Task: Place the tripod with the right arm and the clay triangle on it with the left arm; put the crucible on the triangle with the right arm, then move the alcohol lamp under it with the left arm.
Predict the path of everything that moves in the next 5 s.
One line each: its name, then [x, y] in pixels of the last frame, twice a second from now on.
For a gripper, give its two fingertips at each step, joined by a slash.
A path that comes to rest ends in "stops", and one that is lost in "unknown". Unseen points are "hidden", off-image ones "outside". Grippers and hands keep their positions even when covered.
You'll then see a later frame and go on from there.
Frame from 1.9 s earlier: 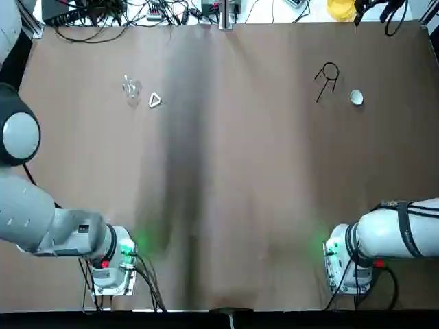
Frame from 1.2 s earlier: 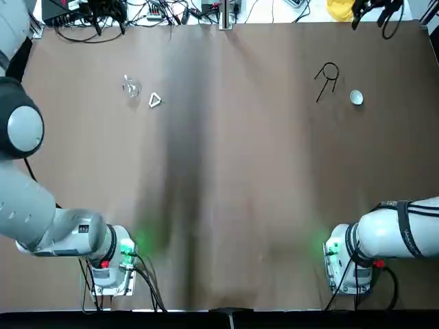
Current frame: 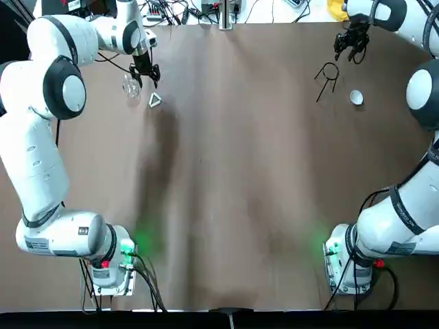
black wire tripod: [328, 80] [328, 80] [328, 80] [328, 80] [322, 76] [293, 68] [255, 80] [232, 84] [218, 89] [217, 92] [216, 94]
white clay triangle: [155, 101] [155, 101] [155, 101] [155, 101] [155, 101] [154, 101] [154, 98] [152, 85] [152, 73] [158, 61] [162, 50]
left gripper: [141, 88]/[156, 88] [143, 92]/[155, 92] [144, 97]/[154, 97] [145, 101]/[153, 101] [146, 103]/[153, 102] [149, 104]/[152, 103] [149, 99]/[151, 99] [148, 87]/[151, 85] [149, 74]/[152, 72] [154, 61]/[157, 59] [158, 51]/[162, 48]
right gripper: [336, 60]/[349, 61] [334, 69]/[346, 70] [333, 76]/[342, 76] [337, 77]/[341, 77] [331, 75]/[334, 75] [301, 68]/[304, 68] [262, 81]/[265, 81] [238, 84]/[241, 84] [223, 88]/[226, 88] [222, 91]/[225, 91] [221, 92]/[224, 92]

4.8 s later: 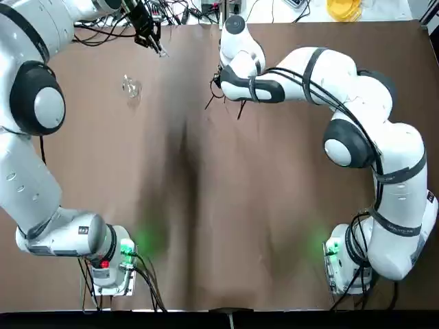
white clay triangle: [162, 52] [163, 47] [169, 46] [182, 51] [195, 56] [214, 68] [216, 76] [215, 83] [214, 89] stops
left gripper: [158, 53]/[161, 50] [159, 48]/[162, 45] [165, 47]/[169, 45] [179, 52]/[182, 50] [192, 58]/[195, 55] [212, 70]/[215, 67] [214, 78]/[217, 75] [212, 84]/[215, 82] [209, 89]/[213, 86] [207, 91]/[213, 87] [204, 90]/[213, 81]
right gripper: [222, 92]/[224, 92] [220, 93]/[224, 93] [224, 85]/[230, 86] [236, 63]/[248, 67] [248, 40]/[265, 47] [288, 34]/[305, 36] [327, 43]/[343, 42] [348, 68]/[362, 67] [356, 91]/[366, 91] [358, 98]/[365, 98] [359, 100]/[363, 100]

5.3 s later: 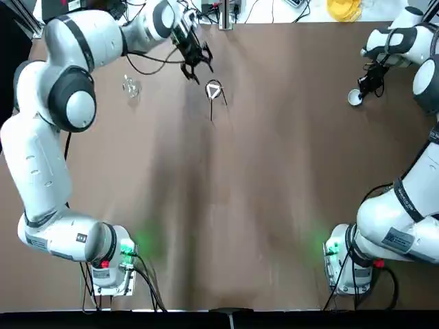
white crucible: [355, 97] [344, 83] [305, 69] [260, 67] [227, 77] [213, 81] [213, 84] stops
left gripper: [199, 84]/[213, 72] [162, 58]/[178, 45] [129, 54]/[143, 47] [107, 57]/[116, 55] [106, 66]/[110, 65] [109, 73]/[112, 69] [115, 80]/[114, 67] [120, 90]/[121, 73] [128, 97]/[128, 80] [135, 97]/[133, 82] [138, 96]/[136, 83]
right gripper: [359, 98]/[363, 99] [348, 83]/[351, 84] [310, 70]/[314, 70] [266, 69]/[269, 70] [232, 81]/[235, 82] [217, 86]/[220, 87] [216, 89]/[220, 90] [215, 90]/[219, 92] [216, 90]/[219, 91] [215, 87]/[221, 92] [215, 80]/[224, 91]

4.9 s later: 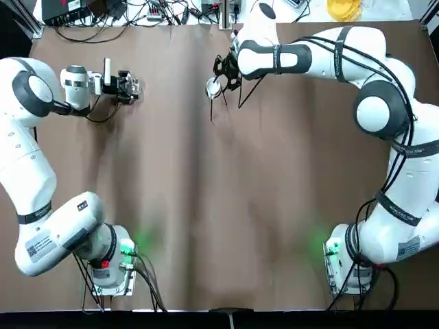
clear glass alcohol lamp: [134, 87] [142, 84] [165, 81] [177, 89] [189, 97] [198, 102] [204, 104] [207, 103] [211, 104] stops
left gripper: [137, 97]/[136, 84] [146, 93]/[144, 81] [169, 92]/[168, 78] [181, 99]/[180, 85] [193, 107]/[192, 93] [203, 113]/[202, 99] [208, 114]/[207, 100] [212, 114]/[210, 99] [215, 114]/[213, 99] stops
right gripper: [214, 82]/[223, 93] [226, 65]/[237, 75] [267, 39]/[280, 46] [297, 31]/[313, 34] [326, 22]/[347, 21] [347, 24]/[371, 19] [350, 29]/[377, 22] [350, 20]/[377, 15] [356, 16]/[383, 15] [359, 17]/[387, 18] [365, 16]/[392, 19]

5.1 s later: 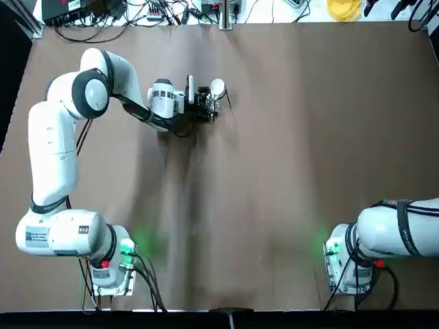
white clay triangle: [217, 91] [216, 90] [216, 88] [215, 87] [215, 87] [215, 87] [215, 87] [215, 86] stops
white crucible: [217, 87] [216, 86] [216, 84] [215, 83] [215, 83] [215, 83] [215, 83] [215, 82] stops
clear glass alcohol lamp: [213, 103] [211, 102] [211, 101] [211, 99] [211, 99] [211, 99] [211, 99] [209, 98] [207, 97] [206, 95] [205, 93]
left gripper: [217, 114]/[215, 99] [216, 113]/[214, 98] [216, 112]/[214, 97] [215, 110]/[213, 95] [215, 110]/[213, 95] [215, 110]/[213, 95] [215, 110]/[213, 95] [214, 109]/[212, 94] [212, 107]/[210, 93] [210, 105]/[208, 90] [206, 102]/[204, 85]

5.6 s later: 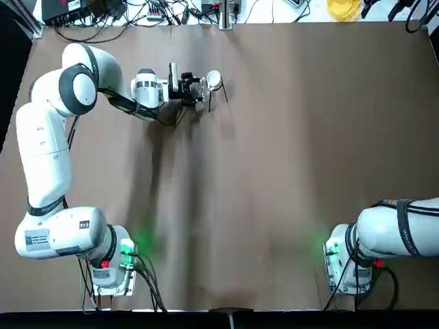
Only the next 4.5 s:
clear glass alcohol lamp: [204, 90] [203, 90] [204, 90] [205, 89] [209, 91] [213, 94] [216, 97] stops
left gripper: [202, 99]/[200, 80] [199, 99]/[198, 81] [197, 97]/[196, 83] [199, 94]/[198, 85] [202, 95]/[202, 86] [206, 98]/[206, 88] [205, 98]/[204, 84] [188, 84]/[187, 67] [167, 59]/[166, 48] [154, 43]/[156, 40]

